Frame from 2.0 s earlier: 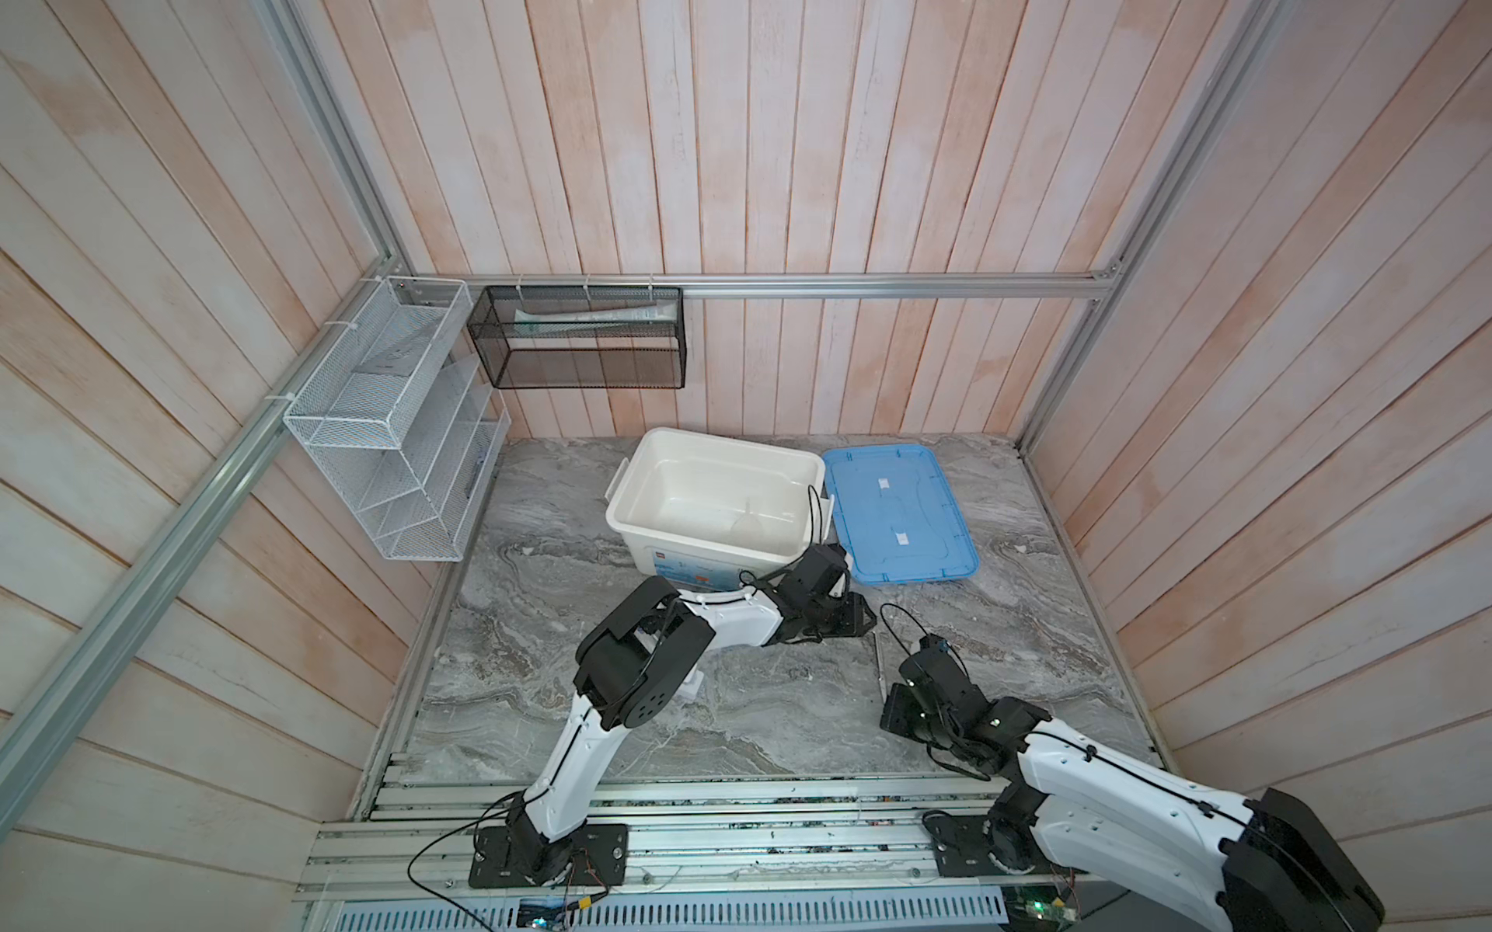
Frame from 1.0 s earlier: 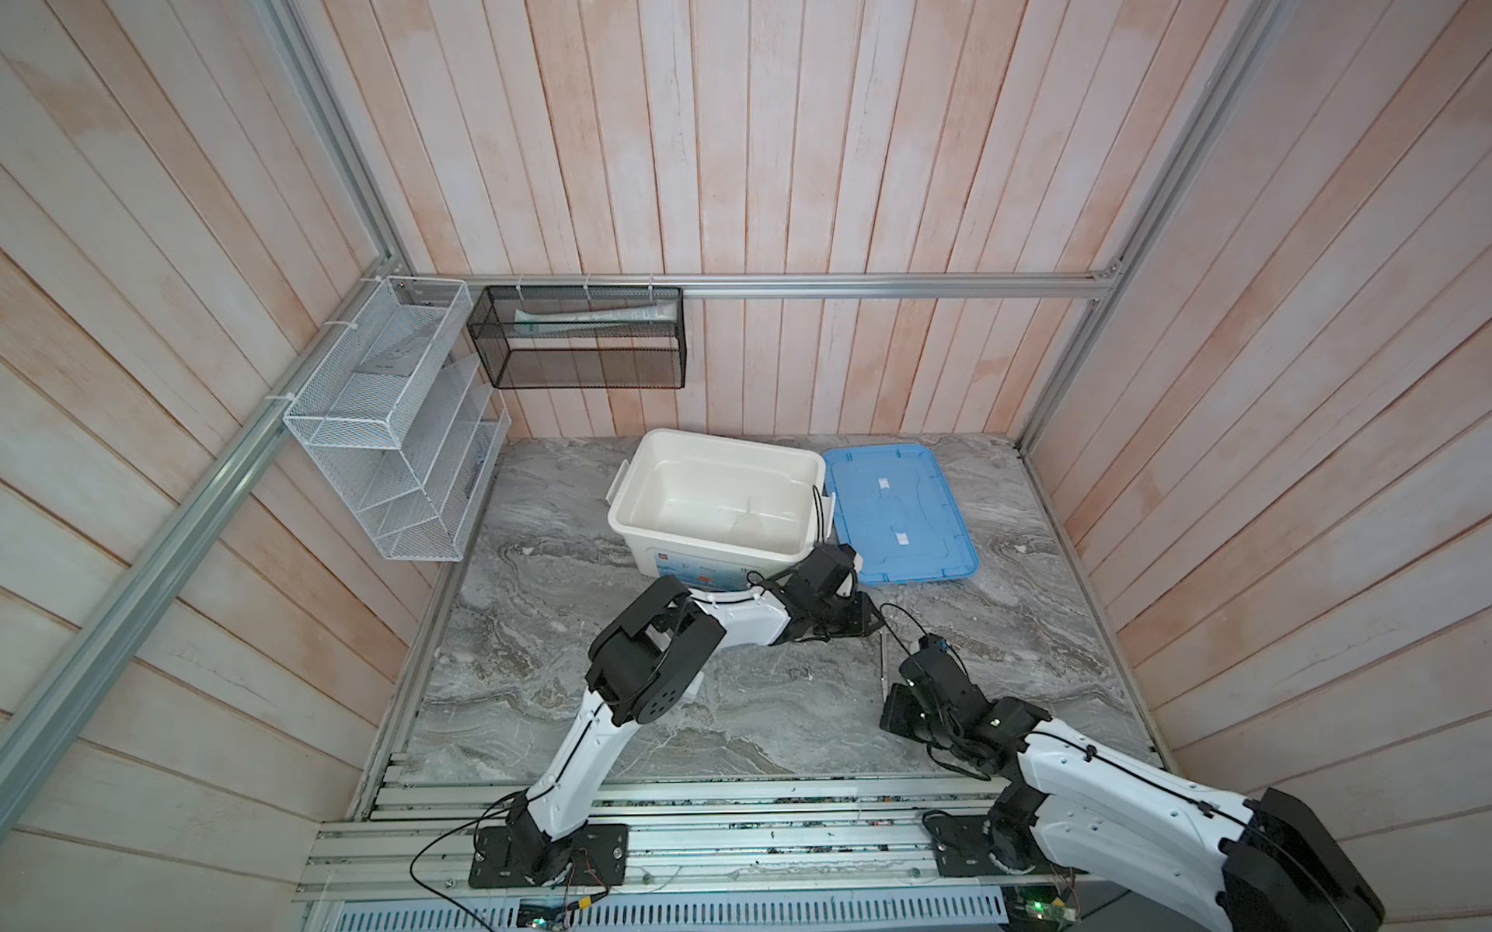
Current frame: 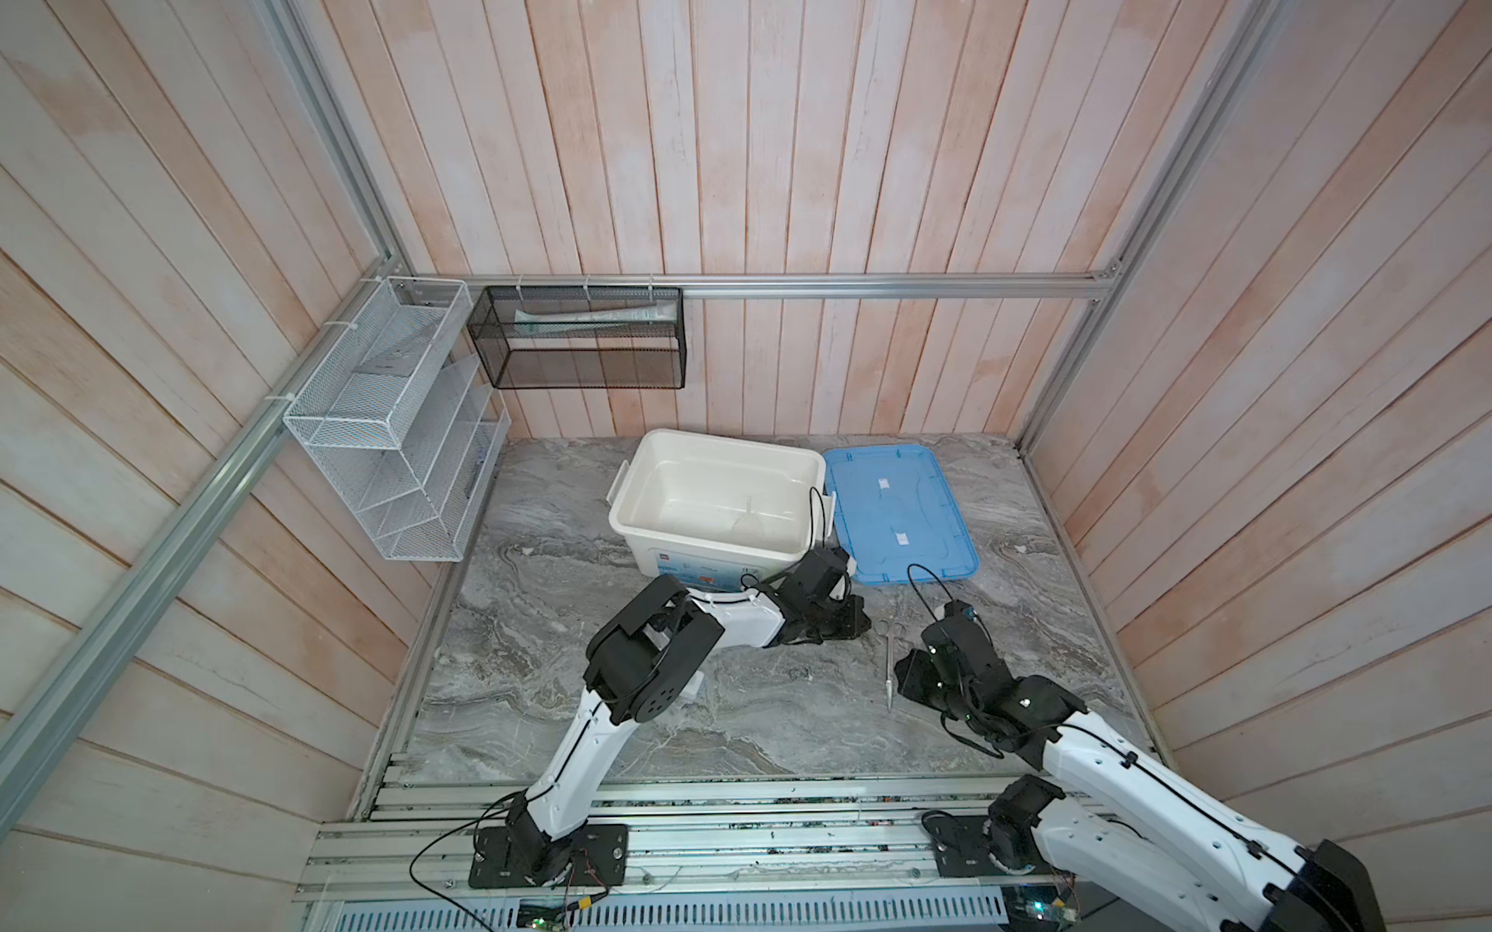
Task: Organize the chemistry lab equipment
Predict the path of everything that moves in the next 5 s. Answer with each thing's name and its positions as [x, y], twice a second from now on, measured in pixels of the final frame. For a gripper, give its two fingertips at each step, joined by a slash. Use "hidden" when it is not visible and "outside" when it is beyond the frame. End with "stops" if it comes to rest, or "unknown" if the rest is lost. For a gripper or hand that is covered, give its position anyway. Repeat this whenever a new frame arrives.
robot's right gripper: [899, 666]/[913, 672] [903, 657]/[916, 661] [888, 654]/[897, 656] [883, 660]/[887, 660] [882, 661]/[882, 661] [888, 678]/[890, 679] [891, 695]/[893, 695] [893, 701]/[896, 701] [892, 698]/[894, 698] stops

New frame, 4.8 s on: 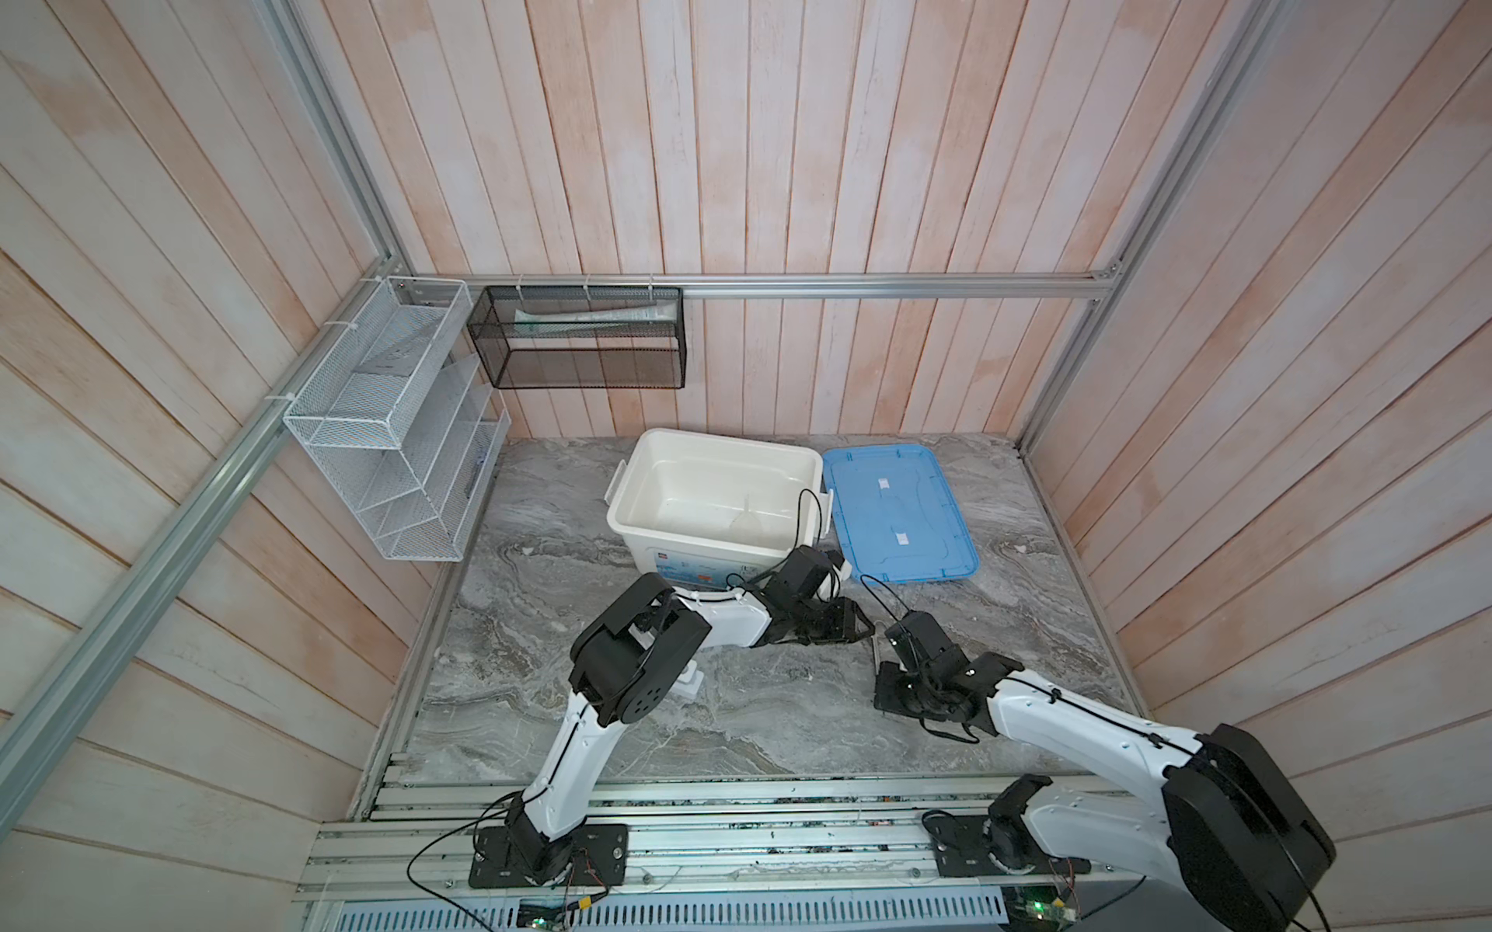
metal scissor-handled forceps: [877, 664] [875, 662] [873, 660] [871, 658] [869, 656] [866, 655] [856, 658] [855, 644] [845, 608] [824, 566] [813, 541]
robot's left gripper: [856, 631]/[874, 630] [864, 626]/[882, 625] [867, 622]/[885, 621] [867, 621]/[883, 620] [871, 619]/[885, 618] [881, 620]/[881, 620] [873, 622]/[874, 622] [875, 606]/[876, 606] [846, 533]/[847, 534] [827, 499]/[828, 499] [828, 499]/[829, 499]
robot's right gripper: [884, 693]/[886, 693] [880, 690]/[882, 691] [875, 688]/[877, 688] [868, 685]/[869, 685] [861, 688]/[862, 689] [859, 693]/[860, 693] [904, 670]/[912, 673] [926, 622]/[940, 628] [915, 584]/[929, 585] [844, 579]/[855, 573] [825, 556]/[834, 548]

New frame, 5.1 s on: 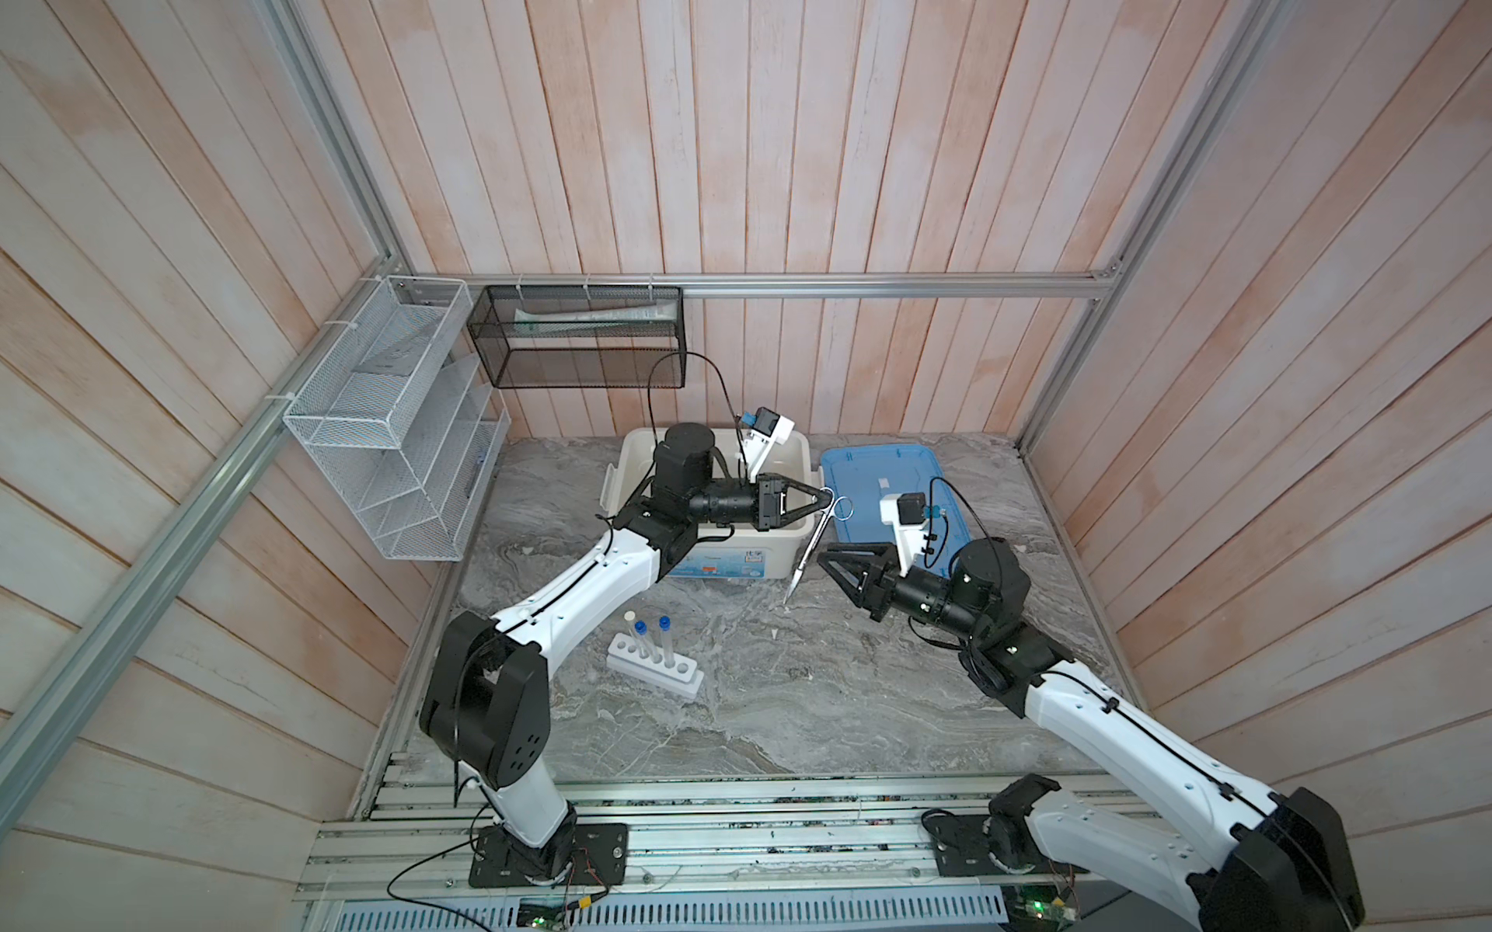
metal scissor-handled forceps: [814, 541] [823, 555] [819, 544] [788, 492] [744, 473] [714, 500] [704, 505] [703, 510] [703, 517] [709, 525] [711, 534]
robot's left gripper: [829, 499]/[829, 500] [837, 514]/[837, 514] [815, 500]/[821, 504] [667, 454]/[687, 458] [561, 499]/[593, 498] stops
robot's right gripper: [820, 556]/[828, 548] [810, 554]/[814, 550] [807, 550]/[809, 549] [781, 497]/[783, 495] [726, 448]/[727, 446] [704, 513]/[705, 510] [701, 521]/[702, 518] [700, 524]/[700, 521] [698, 534]/[698, 532] [710, 545]/[711, 543] [711, 551]/[711, 548]

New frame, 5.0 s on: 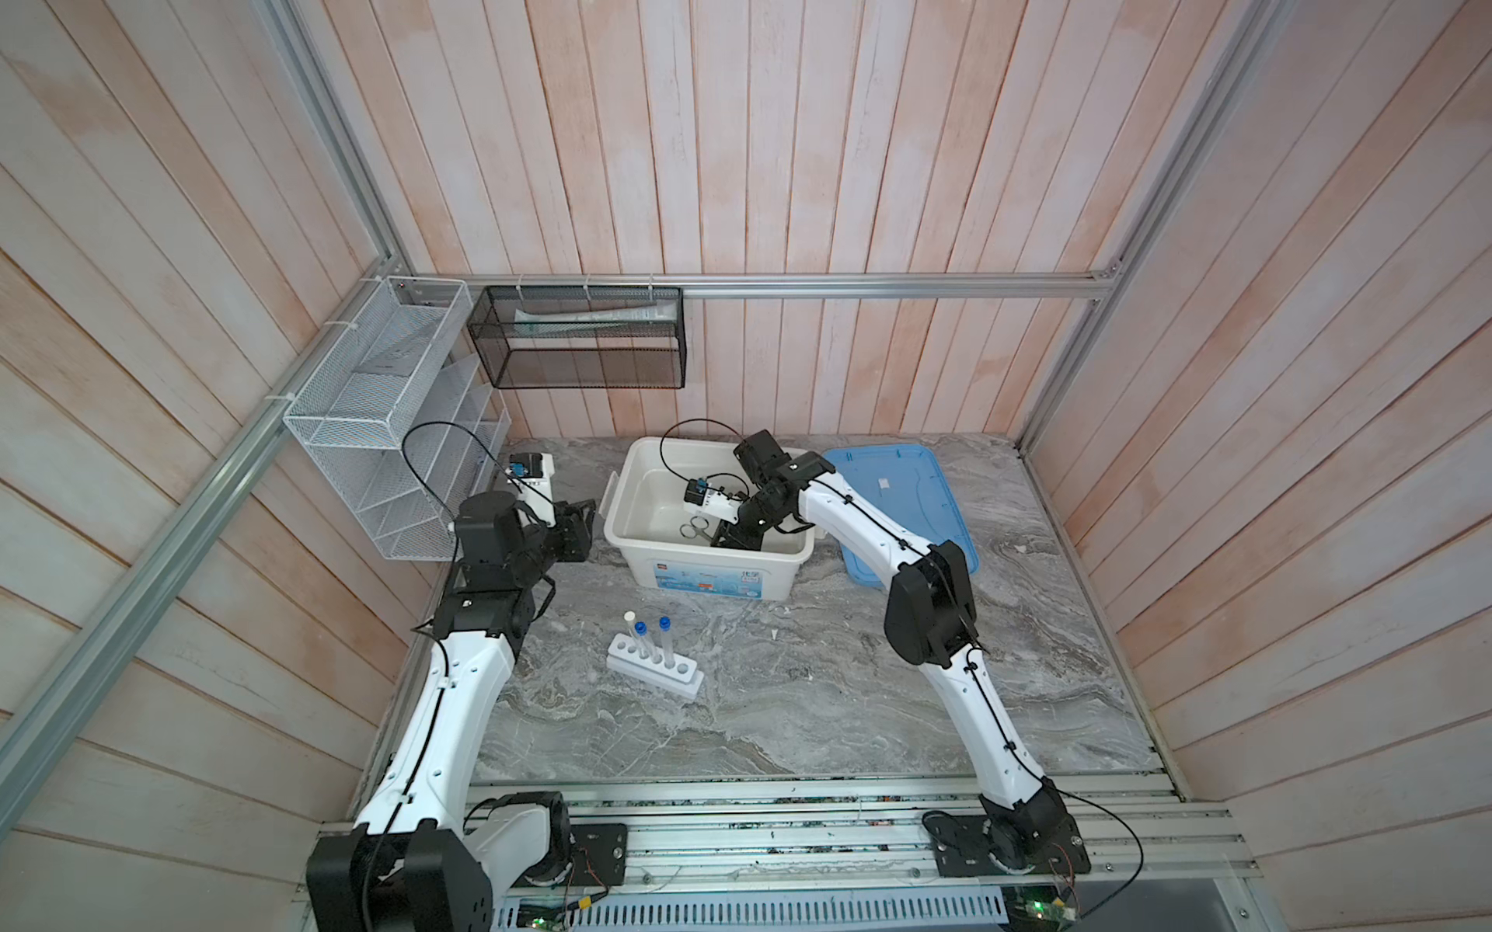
robot's left gripper: [568, 505]/[593, 504] [569, 505]/[594, 505] [569, 506]/[594, 505] [570, 506]/[595, 505] [570, 506]/[595, 505] [572, 506]/[597, 506] [590, 499]/[615, 501] [653, 472]/[678, 481] [671, 481]/[697, 496] stops
robot's right gripper: [711, 551]/[711, 548] [712, 558]/[712, 556] [710, 560]/[711, 558] [711, 559]/[711, 555] [714, 558]/[715, 552] [712, 541]/[714, 534] [746, 499]/[750, 492] [886, 507]/[894, 504] [988, 562]/[996, 564] [982, 537]/[987, 538] [974, 553]/[982, 554]

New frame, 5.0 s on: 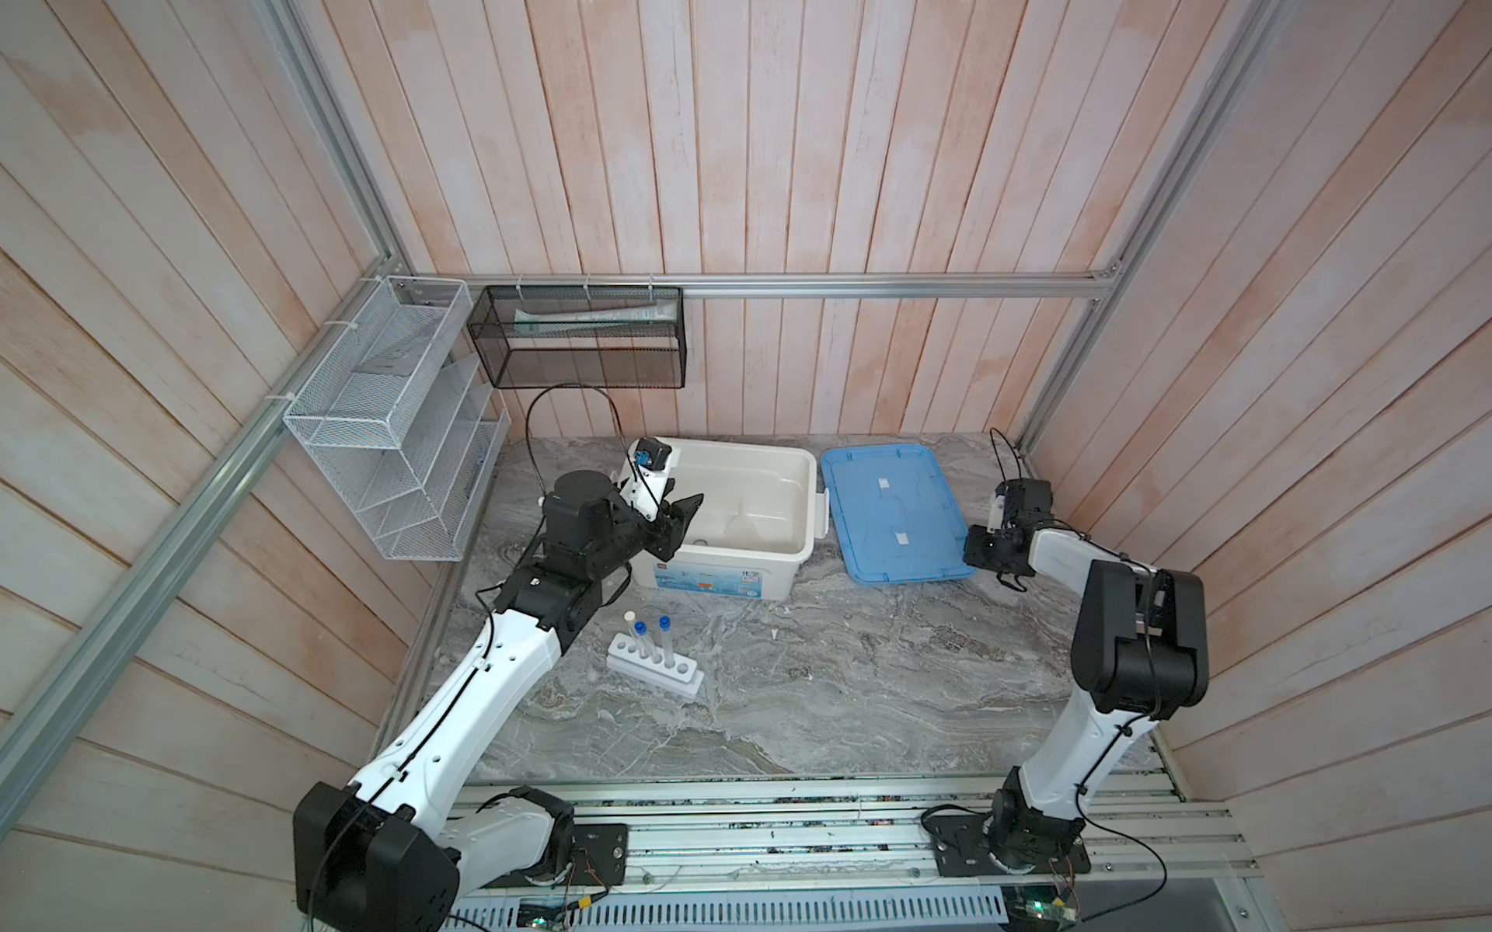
blue plastic lid: [900, 513] [898, 513] [902, 510] [914, 501] [926, 485] [925, 469] [870, 457] [849, 457] [849, 433] [827, 412] [752, 329]
robot's left gripper: [675, 483]/[701, 498] [677, 485]/[703, 500] [681, 487]/[706, 501] [713, 500]/[735, 512] [734, 498]/[755, 510] [775, 496]/[794, 510] [794, 497]/[810, 508] [794, 493]/[809, 503] [794, 486]/[799, 490] [769, 471]/[774, 474] [675, 401]/[685, 407]
robot's right gripper: [974, 553]/[982, 554] [972, 565]/[978, 567] [975, 565]/[976, 565] [997, 558]/[998, 558] [1023, 555]/[1024, 555] [1029, 539]/[1030, 540] [986, 517]/[987, 517] [958, 517]/[959, 517] [947, 516]/[950, 516] [945, 502]/[955, 504] [948, 457]/[960, 459]

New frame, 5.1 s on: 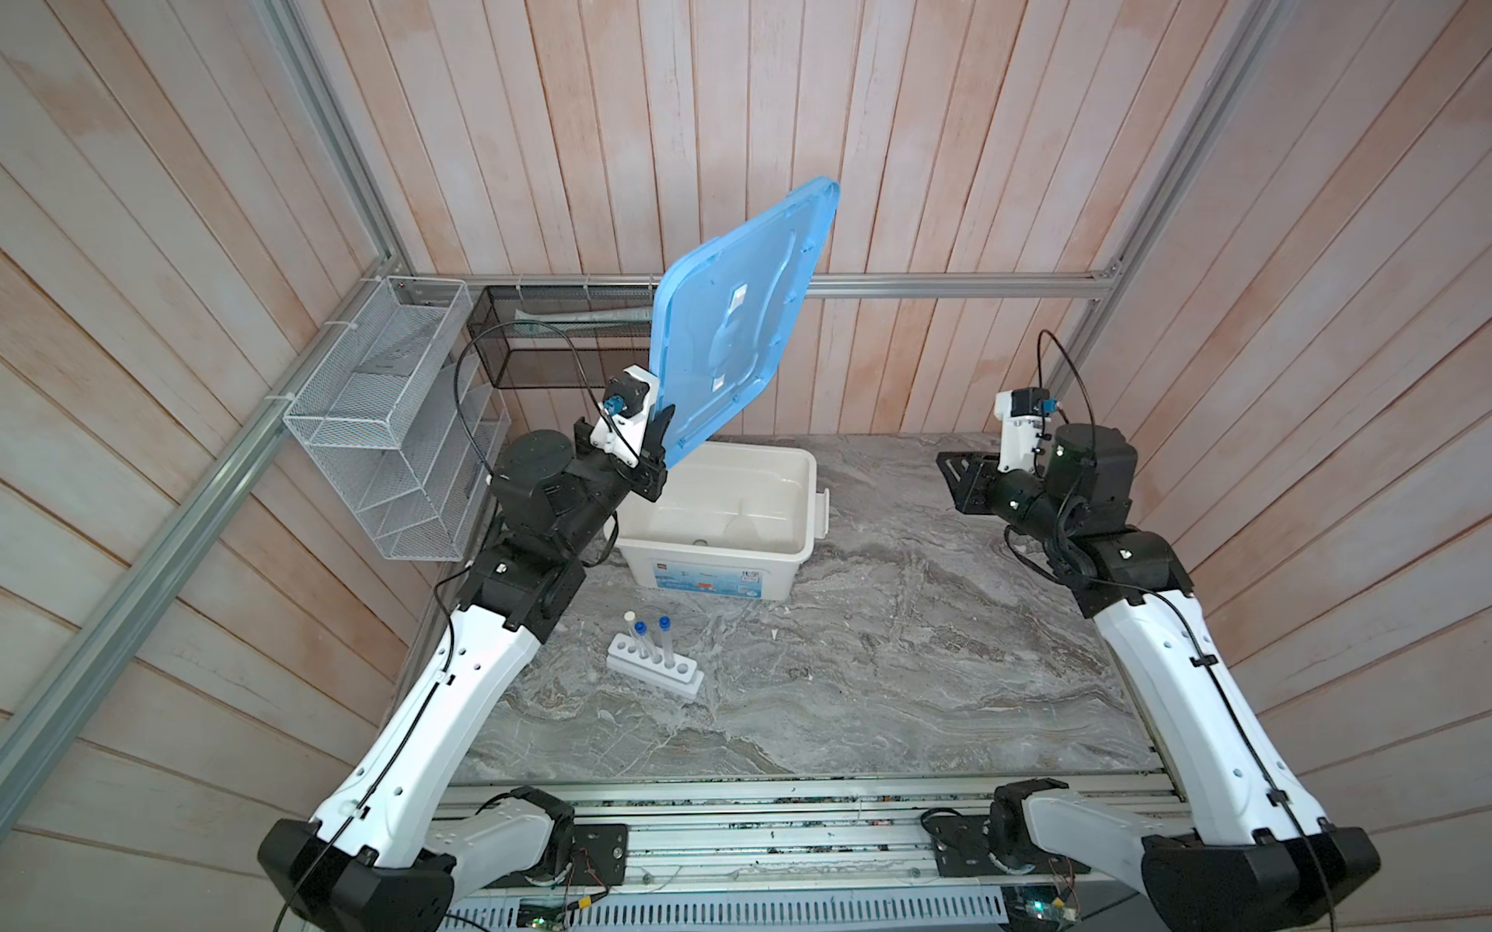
blue plastic lid: [737, 312] [725, 405] [706, 438] [719, 446] [735, 452] [739, 454] [739, 468] [744, 465] [744, 453] [746, 468] [722, 486]
robot's left gripper: [661, 403]/[671, 409] [641, 455]/[650, 461] [645, 466]/[652, 473] [661, 470]/[665, 477] [681, 480]/[685, 487] [689, 485]/[692, 495] [688, 485]/[697, 515] [692, 498]/[712, 540] [685, 494]/[726, 543] [536, 439]/[619, 463] [530, 453]/[600, 461]
robot's right gripper: [940, 456]/[951, 457] [900, 448]/[910, 451] [866, 437]/[871, 444] [852, 422]/[852, 436] [835, 427]/[836, 442] [825, 437]/[826, 445] [824, 442]/[824, 446] [829, 441]/[828, 444] [829, 437]/[827, 440] [826, 450]/[825, 453] [790, 466]/[790, 469]

